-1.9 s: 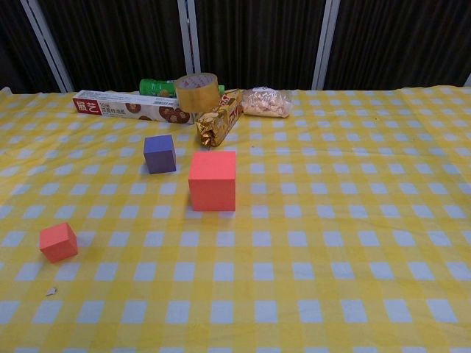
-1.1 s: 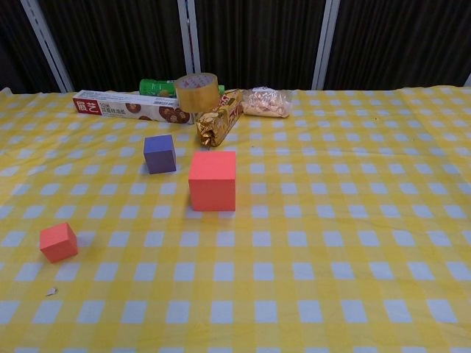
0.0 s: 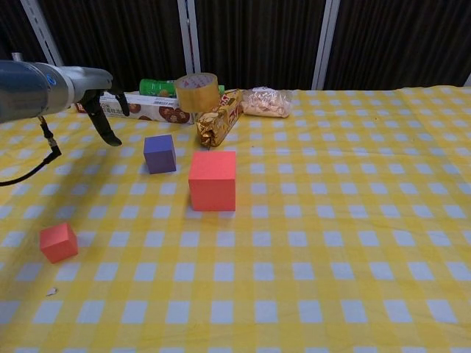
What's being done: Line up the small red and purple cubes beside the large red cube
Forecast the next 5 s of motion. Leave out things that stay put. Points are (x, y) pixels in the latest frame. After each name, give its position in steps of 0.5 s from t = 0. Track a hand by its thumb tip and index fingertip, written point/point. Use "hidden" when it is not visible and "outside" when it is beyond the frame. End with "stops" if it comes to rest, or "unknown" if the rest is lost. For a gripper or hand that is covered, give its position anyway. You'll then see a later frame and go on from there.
purple cube: (160, 154) (160, 154) (162, 154) (159, 160) (166, 172) (176, 181) (178, 185) stops
five-fingered robot hand: (119, 143)/(127, 114) (146, 159)/(152, 130) (153, 160)/(158, 135) (150, 168)/(157, 141) (156, 180)/(164, 152) (167, 189)/(175, 162) (170, 193)/(179, 165) (168, 196)/(178, 164) (157, 196)/(177, 159) (116, 197)/(156, 154) (53, 216)/(108, 177)

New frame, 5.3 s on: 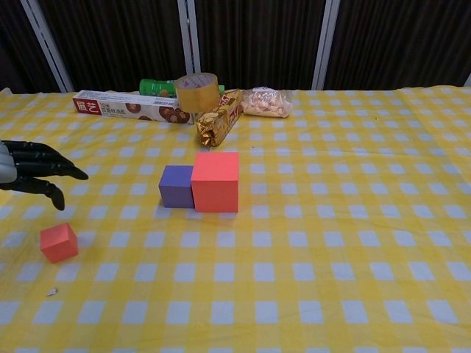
small red cube: (59, 242) (59, 242) (61, 241) (64, 236) (70, 210) (92, 183) (124, 179) (141, 182) (149, 185) stops
five-fingered robot hand: (0, 241)/(61, 209) (15, 245)/(80, 213) (32, 246)/(84, 224) (47, 242)/(81, 229) (55, 214)/(80, 201) (83, 189)/(98, 171) (118, 184)/(124, 164) (137, 188)/(141, 168) (145, 190)/(149, 170) (127, 191)/(140, 165) (105, 185)/(125, 167)

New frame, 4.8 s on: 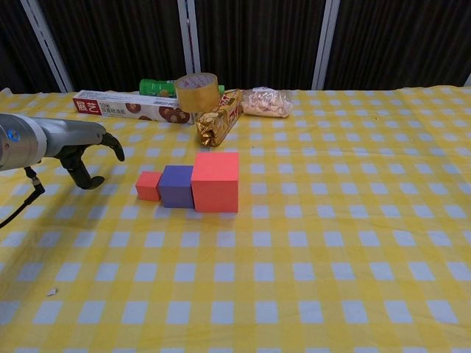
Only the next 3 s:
five-fingered robot hand: (103, 179)/(121, 160) (109, 195)/(131, 179) (118, 206)/(139, 190) (122, 209)/(145, 192) (105, 203)/(131, 179) (48, 180)/(83, 121) outside

